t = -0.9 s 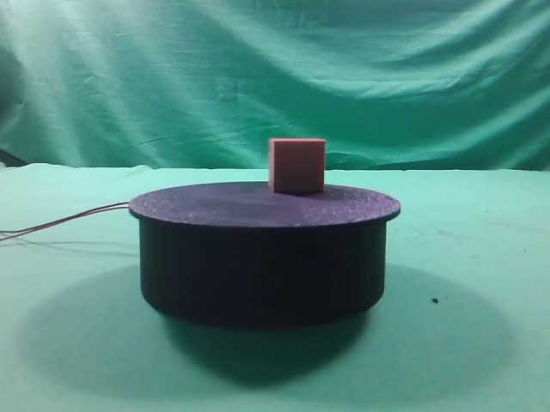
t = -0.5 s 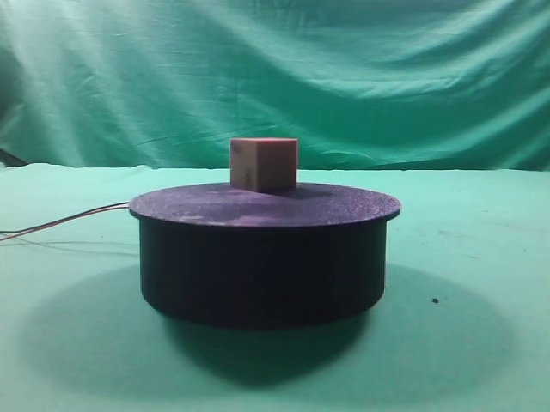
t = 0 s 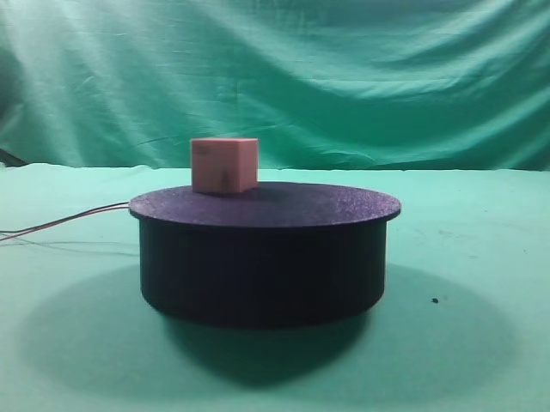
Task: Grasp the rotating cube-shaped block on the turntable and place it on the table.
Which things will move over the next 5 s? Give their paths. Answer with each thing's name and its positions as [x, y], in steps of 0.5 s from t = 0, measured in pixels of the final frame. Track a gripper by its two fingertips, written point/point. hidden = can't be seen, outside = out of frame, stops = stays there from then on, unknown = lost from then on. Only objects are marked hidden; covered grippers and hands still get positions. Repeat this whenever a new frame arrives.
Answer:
pink cube block: [224, 166] [198, 169] [198, 174] [233, 179] [287, 179] [329, 175] [365, 132] [477, 177] [508, 240] [509, 250] [509, 250]
black robot gripper: outside outside outside outside [359, 88]/[409, 102] [305, 120]/[415, 149] [341, 133]/[411, 142] [460, 195]/[514, 194] [443, 182]/[545, 187] outside outside

